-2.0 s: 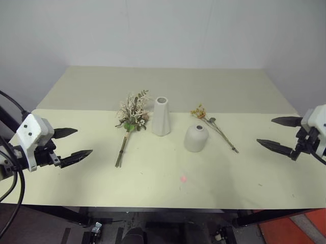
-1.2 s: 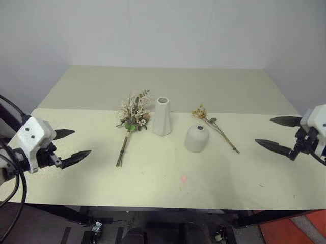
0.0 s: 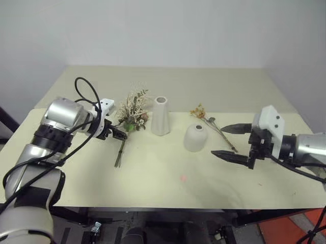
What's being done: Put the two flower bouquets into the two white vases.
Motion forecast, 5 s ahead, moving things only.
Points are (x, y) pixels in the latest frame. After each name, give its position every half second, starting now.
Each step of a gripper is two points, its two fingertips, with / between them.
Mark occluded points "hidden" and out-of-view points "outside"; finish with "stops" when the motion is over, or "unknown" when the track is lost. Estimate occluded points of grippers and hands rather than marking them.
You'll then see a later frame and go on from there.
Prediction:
large cream and pink bouquet: (131, 121) (131, 121) (137, 122) (119, 64) (80, 24) (118, 32) (119, 34) (121, 37) (124, 38) (140, 34) (162, 34)
small yellow flower bouquet: (210, 124) (210, 124) (210, 124) (213, 124) (218, 124) stops
left gripper: (112, 126)/(127, 137) (122, 130)/(138, 142) (129, 137)/(132, 140) (116, 90)/(119, 93) (108, 39)/(111, 38) (143, 48)/(145, 47) (144, 52)/(146, 51) (145, 56)/(148, 55) (148, 58)/(150, 57) (159, 58)/(161, 57) (171, 64)/(176, 66)
right gripper: (220, 129)/(211, 151) (212, 123)/(207, 144) (215, 127)/(209, 147) (218, 127)/(210, 148) (218, 130)/(209, 151) (223, 132)/(213, 153) (223, 131)/(213, 153) (224, 131)/(214, 152) (225, 130)/(214, 151) (226, 125)/(214, 146) (227, 121)/(214, 141)

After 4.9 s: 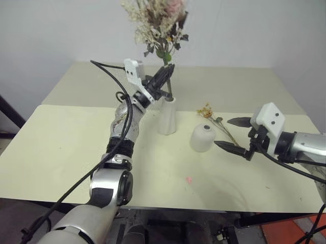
large cream and pink bouquet: (161, 34) (171, 39) (172, 51) (168, 53) (165, 53) (162, 52) (163, 52) (161, 53) stops
small yellow flower bouquet: (217, 123) (217, 123) (216, 123) (213, 123) (211, 122) (210, 120) (220, 89) (245, 51) (231, 52) (218, 66) (216, 71)
left gripper: (172, 64)/(175, 65) (169, 65)/(183, 73) (159, 66)/(175, 80) (134, 94)/(145, 117) (125, 118)/(134, 144) (122, 126)/(132, 151) (121, 122)/(131, 148) stops
right gripper: (227, 121)/(214, 141) (227, 121)/(214, 142) (227, 121)/(214, 141) (234, 118)/(221, 133) (224, 112)/(216, 131) (221, 124)/(219, 130) (228, 103)/(229, 107) (230, 78)/(228, 78) (215, 85)/(213, 85) (207, 96)/(205, 96) (207, 99)/(204, 99)

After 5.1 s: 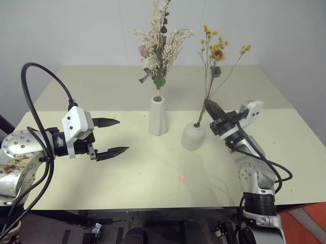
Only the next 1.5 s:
small yellow flower bouquet: (216, 72) (207, 81) (196, 95) (194, 98)
left gripper: (120, 122)/(129, 147) (120, 121)/(129, 147) (119, 122)/(128, 147) (113, 123)/(124, 147)
right gripper: (207, 100)/(204, 100) (201, 109)/(198, 109) (208, 115)/(201, 119) (239, 123)/(224, 133)

